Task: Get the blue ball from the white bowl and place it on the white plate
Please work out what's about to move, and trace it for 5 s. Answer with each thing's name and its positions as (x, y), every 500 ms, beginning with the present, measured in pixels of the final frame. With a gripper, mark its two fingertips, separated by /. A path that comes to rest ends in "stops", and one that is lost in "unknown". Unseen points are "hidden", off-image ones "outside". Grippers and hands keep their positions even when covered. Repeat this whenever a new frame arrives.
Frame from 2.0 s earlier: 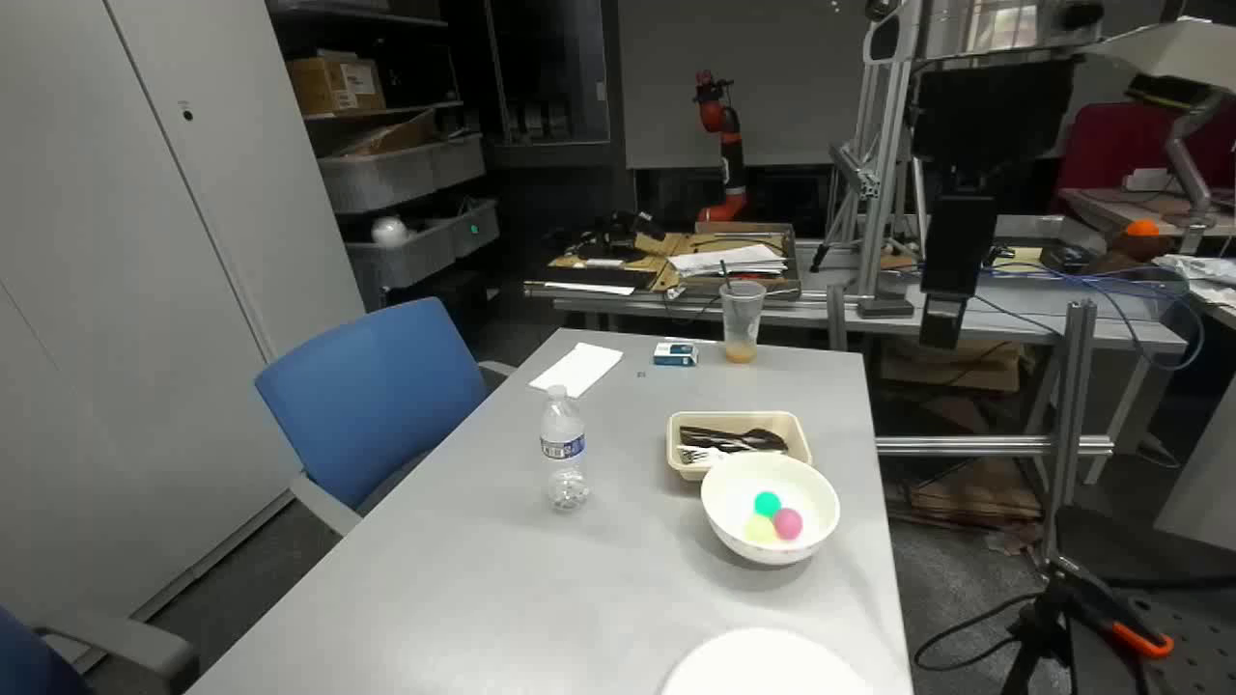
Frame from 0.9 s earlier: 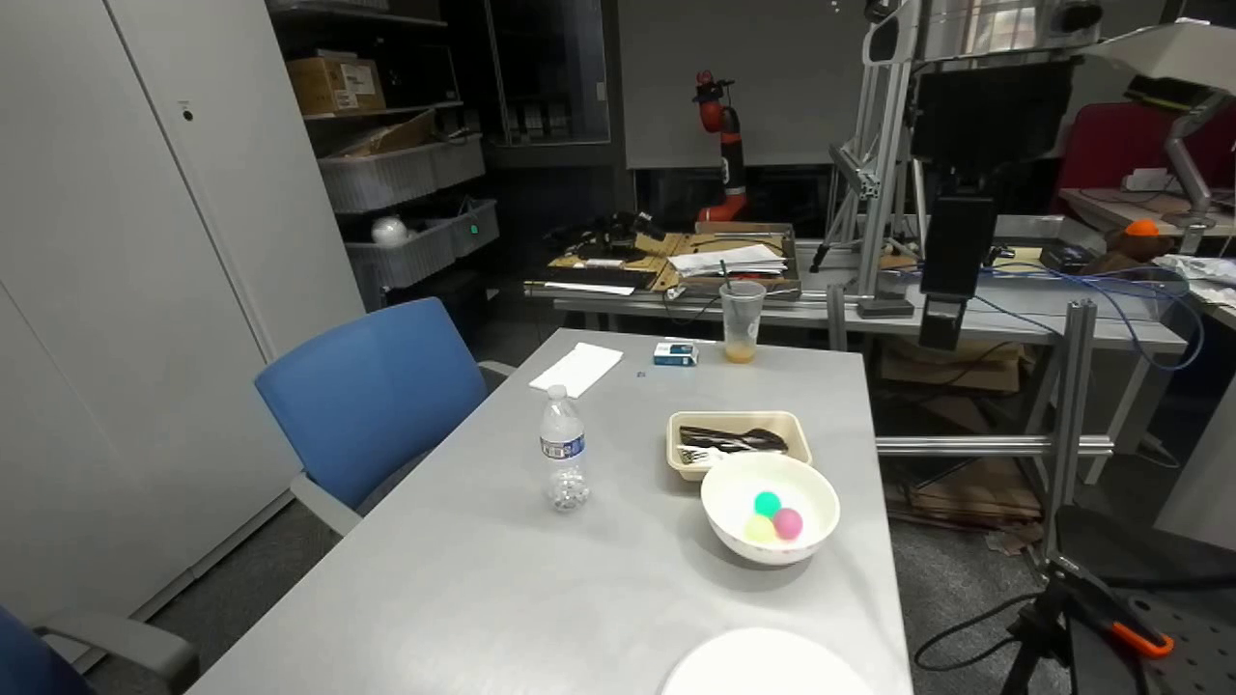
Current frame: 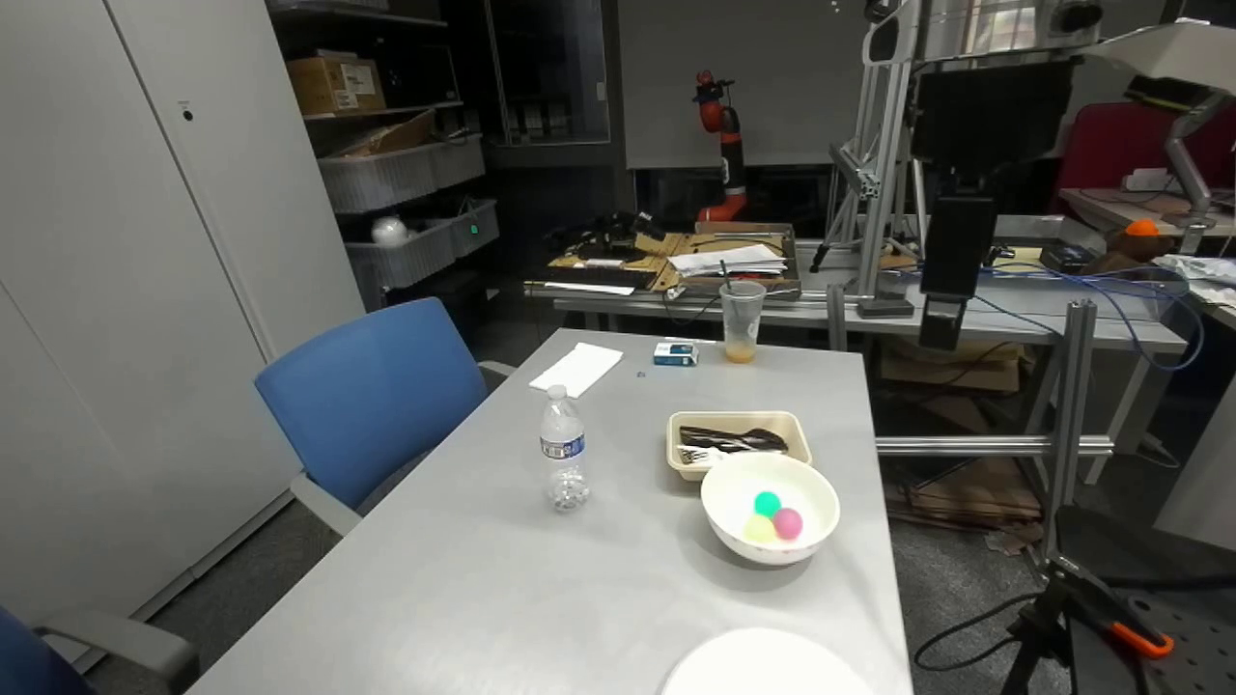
gripper: (948, 296)/(936, 341) (948, 296)/(936, 341) (948, 296)/(936, 341) (947, 298)/(934, 343) (900, 314)/(874, 354) (849, 348)/(815, 384) (838, 374)/(802, 411) (839, 387)/(803, 424) (815, 434)/(771, 464) (795, 459)/(744, 478) (790, 475)/(737, 489)

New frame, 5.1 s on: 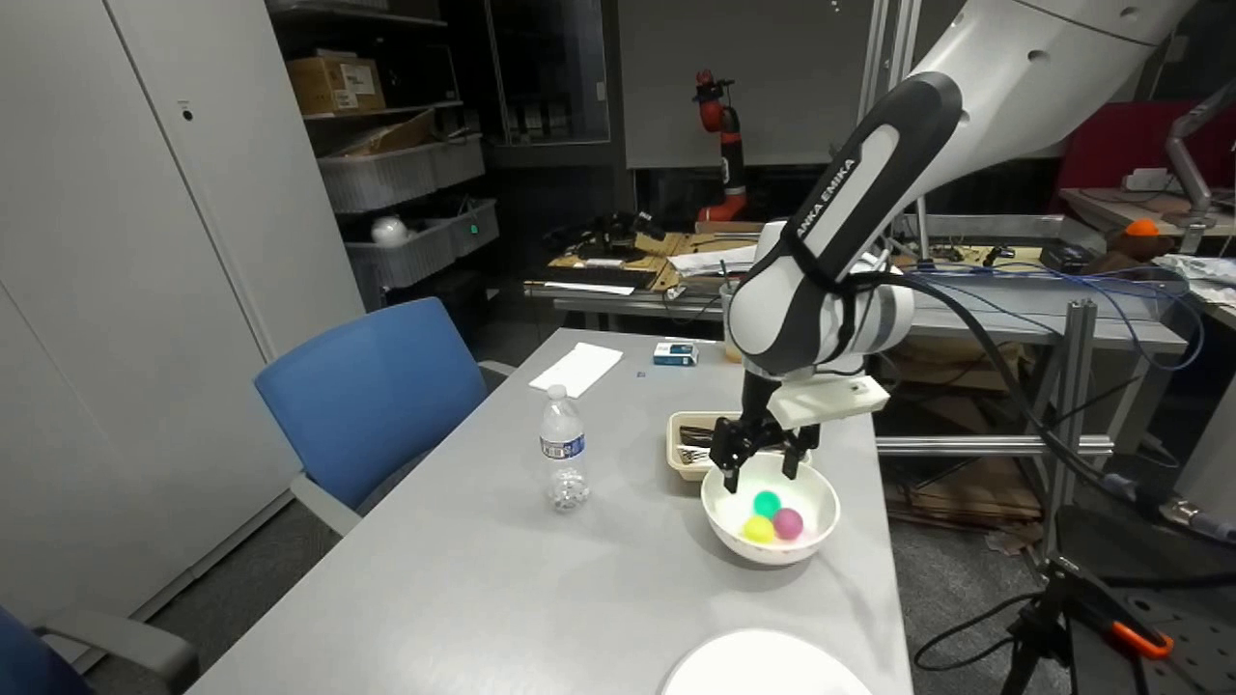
blue-green ball: (767, 504) (767, 504) (766, 505) (765, 505) (763, 506) (759, 506) (755, 506) (761, 486) (779, 532) (779, 588) (767, 634)
gripper: (788, 475)/(735, 489) (787, 485)/(733, 496) (784, 491)/(729, 500) (781, 495)/(726, 503) (777, 503)/(733, 508) (769, 507)/(741, 510) (767, 504)/(741, 507) (768, 483)/(741, 488) (788, 513)/(762, 525) (789, 613)/(768, 640) (776, 667)/outside

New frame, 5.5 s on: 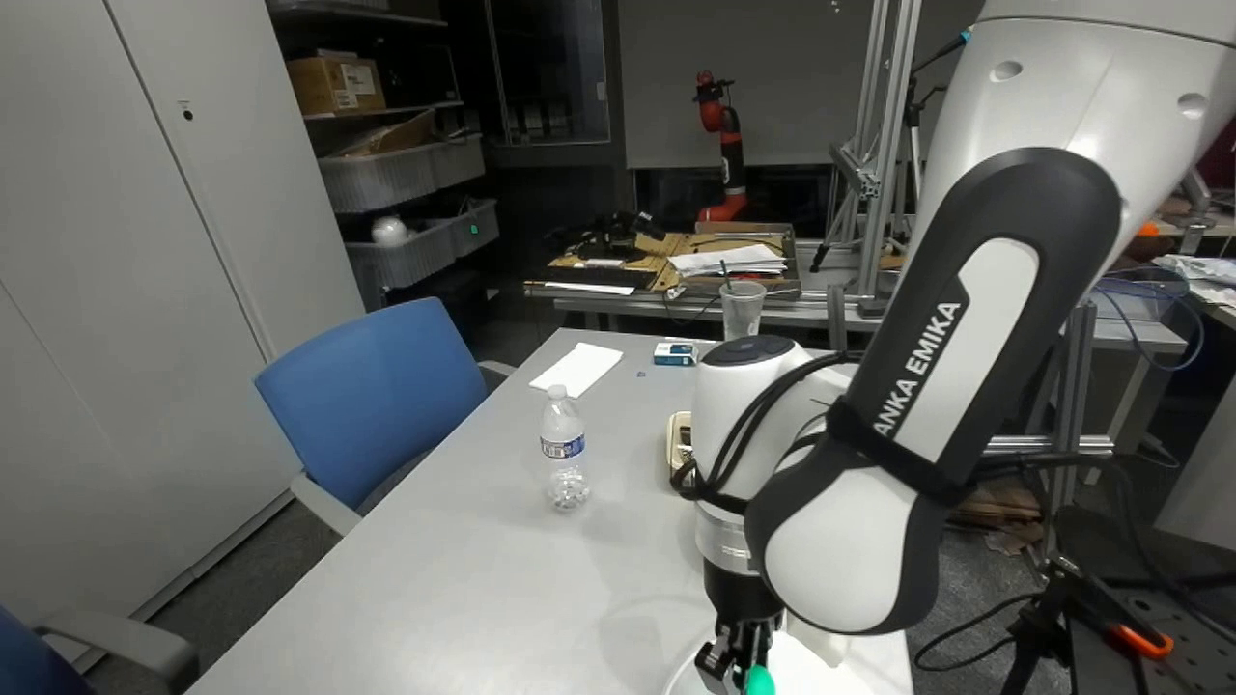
gripper: (756, 673)/outside (747, 671)/outside (749, 671)/outside (758, 667)/outside (760, 673)/outside (761, 669)/outside (767, 646)/outside (765, 648)/outside (769, 623)/outside (798, 566)/(777, 644) (807, 504)/(786, 572)

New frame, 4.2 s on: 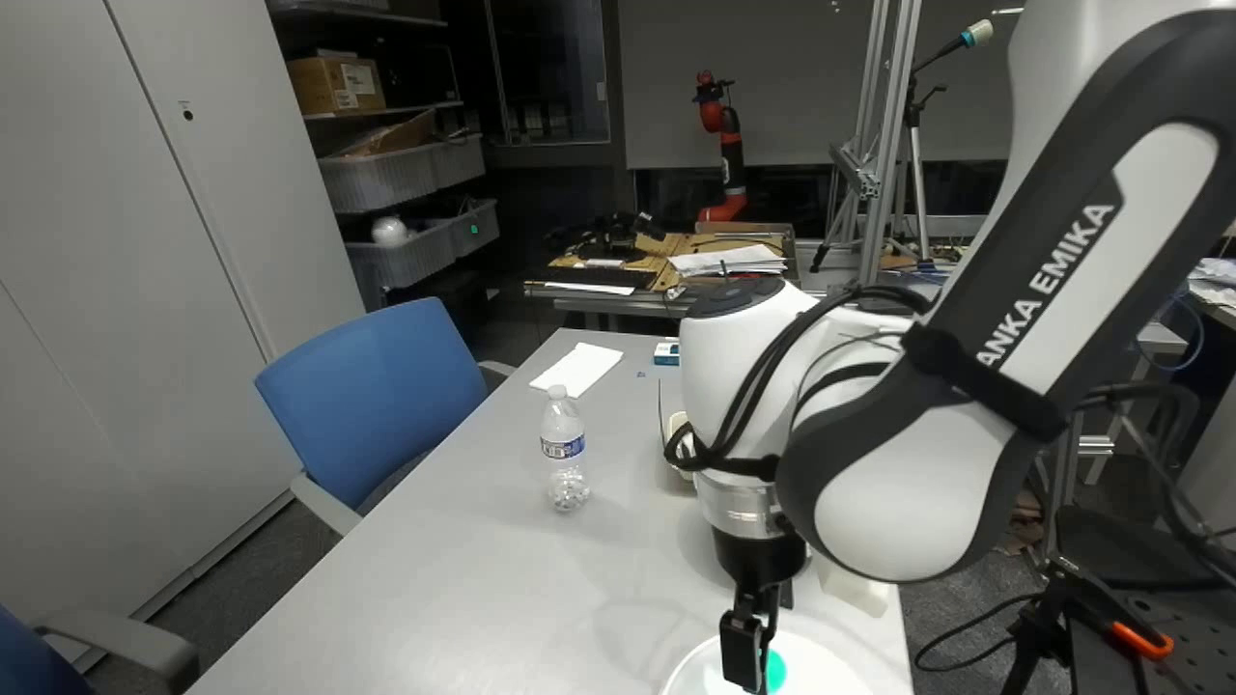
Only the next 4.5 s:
gripper: (781, 605)/(758, 685) (803, 539)/(783, 613) (812, 486)/(792, 552) (828, 458)/(810, 520) stops

